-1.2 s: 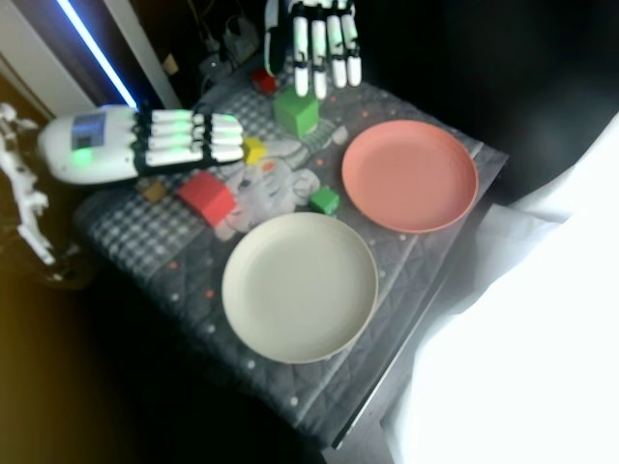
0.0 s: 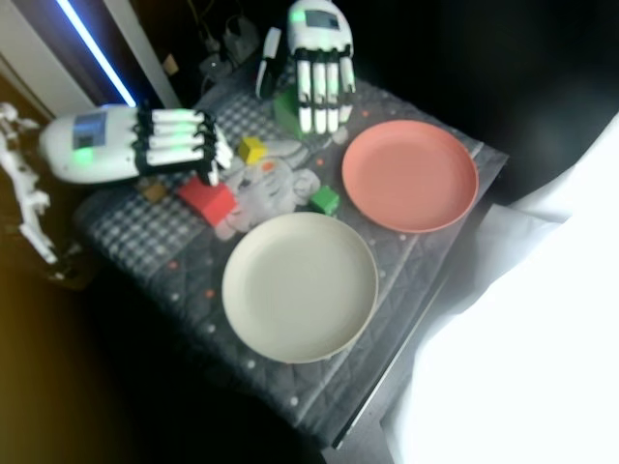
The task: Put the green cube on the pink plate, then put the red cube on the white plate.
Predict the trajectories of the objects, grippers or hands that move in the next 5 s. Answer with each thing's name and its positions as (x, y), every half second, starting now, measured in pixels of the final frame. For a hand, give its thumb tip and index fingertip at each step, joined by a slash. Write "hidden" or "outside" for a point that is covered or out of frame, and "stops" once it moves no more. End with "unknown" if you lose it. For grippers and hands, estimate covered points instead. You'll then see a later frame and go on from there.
large green cube: (297, 111) (311, 102) (333, 93) (380, 100) (403, 144) (412, 159) (419, 169) (423, 175) stops
large red cube: (207, 197) (207, 197) (207, 197) (207, 197) (207, 197) (207, 197) (207, 197) (207, 197) (207, 199) (213, 199) (227, 193)
left robot hand: (186, 138)/(226, 145) (187, 138)/(226, 144) (188, 139)/(227, 144) (190, 140)/(229, 146) (192, 142)/(232, 147) (196, 147)/(237, 150) (201, 152)/(245, 152) (205, 162)/(253, 163) (204, 176)/(251, 180) (204, 179)/(244, 183) (215, 173)/(258, 175)
right robot hand: (261, 97)/(306, 130) (281, 93)/(317, 116) (307, 90)/(338, 103) (351, 100)/(391, 107) (375, 144)/(415, 158) (363, 139)/(421, 147) (339, 120)/(423, 119) (326, 107)/(422, 101) (329, 104)/(416, 98) (330, 101)/(412, 96) (330, 98)/(412, 91)

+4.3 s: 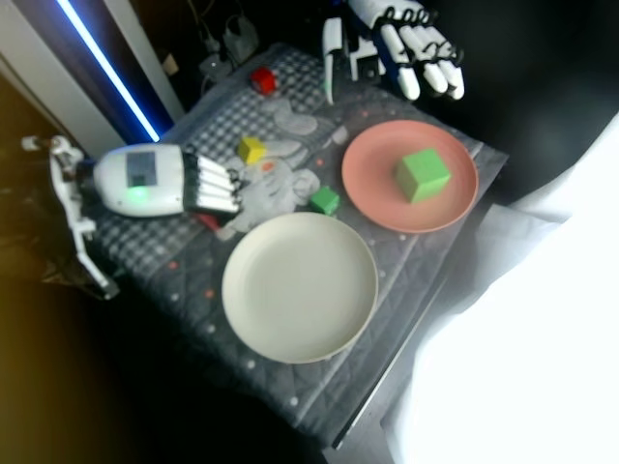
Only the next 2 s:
large red cube: (208, 201) (222, 195) (235, 190) (279, 223) (302, 269)
left robot hand: (200, 182)/(238, 186) (211, 175)/(252, 178) (221, 169)/(267, 171) (264, 199)/(316, 200) (286, 239)/(340, 240)
right robot hand: (331, 102)/(412, 98) (330, 99)/(412, 93) (329, 95)/(412, 89) (327, 89)/(412, 75) (324, 87)/(406, 75)

